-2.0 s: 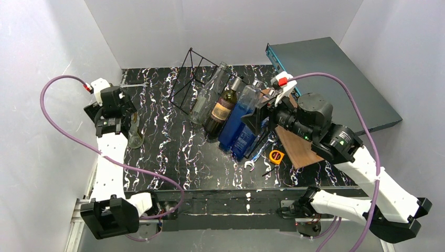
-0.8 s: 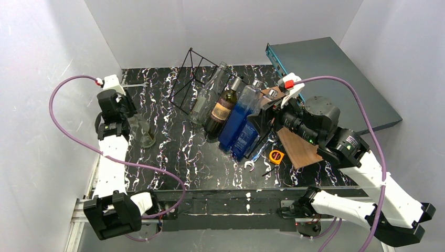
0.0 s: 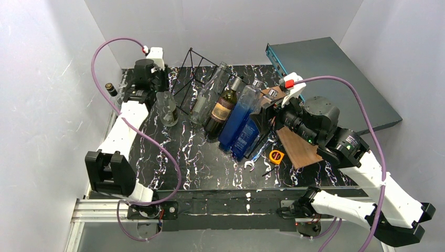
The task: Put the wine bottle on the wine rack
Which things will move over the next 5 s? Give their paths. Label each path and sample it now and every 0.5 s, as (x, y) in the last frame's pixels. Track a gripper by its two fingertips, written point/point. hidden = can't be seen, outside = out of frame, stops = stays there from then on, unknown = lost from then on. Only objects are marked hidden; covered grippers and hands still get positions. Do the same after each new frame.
tall clear bottle with black label: (165, 104) (177, 96) (181, 95) (186, 93) (189, 90) (191, 88) stops
robot's left gripper: (161, 76)/(167, 77) (177, 69)/(182, 70) (181, 67)/(186, 69) (189, 63)/(194, 65) (194, 59)/(199, 61) (202, 58)/(206, 60) (204, 59)/(208, 61) (203, 59)/(210, 62) (202, 61)/(214, 65) (196, 56)/(213, 62) (154, 67)/(177, 70)

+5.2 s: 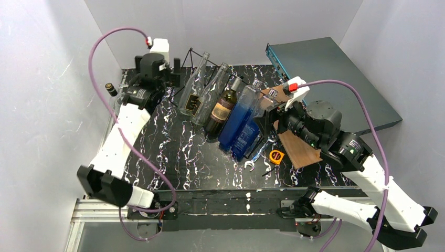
square gold-labelled bottle with black cap: (123, 109) (125, 109) (125, 109) (125, 109) (125, 109) (129, 107) (138, 103) (155, 95) (167, 89) (171, 86) (176, 85)
robot's left gripper: (148, 69)/(172, 72) (95, 97)/(119, 87) (94, 100)/(113, 88) (100, 92)/(115, 83) (109, 89)/(120, 84) (114, 87)/(119, 86) (129, 81)/(134, 80) (156, 68)/(161, 68) (165, 65)/(169, 65) (171, 63)/(175, 64) (176, 60)/(181, 61)
robot's right gripper: (254, 116)/(274, 106) (249, 117)/(270, 107) (246, 114)/(267, 104) (244, 112)/(265, 102) (244, 111)/(265, 102) (247, 112)/(268, 102) stops

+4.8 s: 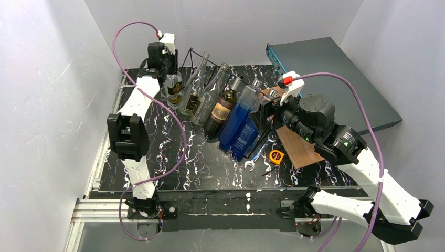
square gold-labelled bottle with black cap: (174, 86) (179, 83) (183, 78) (183, 78) (179, 81) (175, 84) (175, 84) (176, 84) (178, 83) stops
robot's left gripper: (173, 62)/(177, 63) (179, 58)/(183, 60) (184, 54)/(188, 56) (183, 56)/(187, 57) (177, 63)/(181, 64) (173, 65)/(177, 67) (172, 65)/(177, 66) (179, 61)/(183, 63) (184, 58)/(188, 59) (188, 56)/(192, 57) (188, 59)/(198, 62)
robot's right gripper: (249, 112)/(270, 103) (250, 112)/(271, 103) (247, 112)/(269, 103) (247, 113)/(268, 104) (245, 115)/(266, 105) (245, 115)/(265, 105) (245, 115)/(265, 106) (243, 116)/(263, 106) stops

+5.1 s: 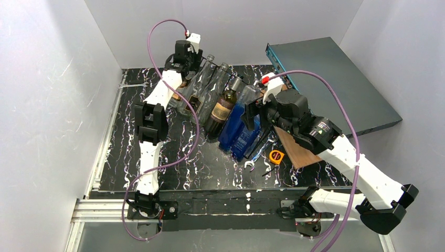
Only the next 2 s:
robot's left gripper: (190, 58)/(198, 62) (184, 60)/(197, 65) (181, 56)/(197, 62) (161, 51)/(184, 57) (125, 67)/(154, 79)
robot's right gripper: (241, 115)/(261, 106) (241, 114)/(261, 106) (245, 112)/(265, 104) (273, 94)/(298, 88) (320, 77)/(350, 76)

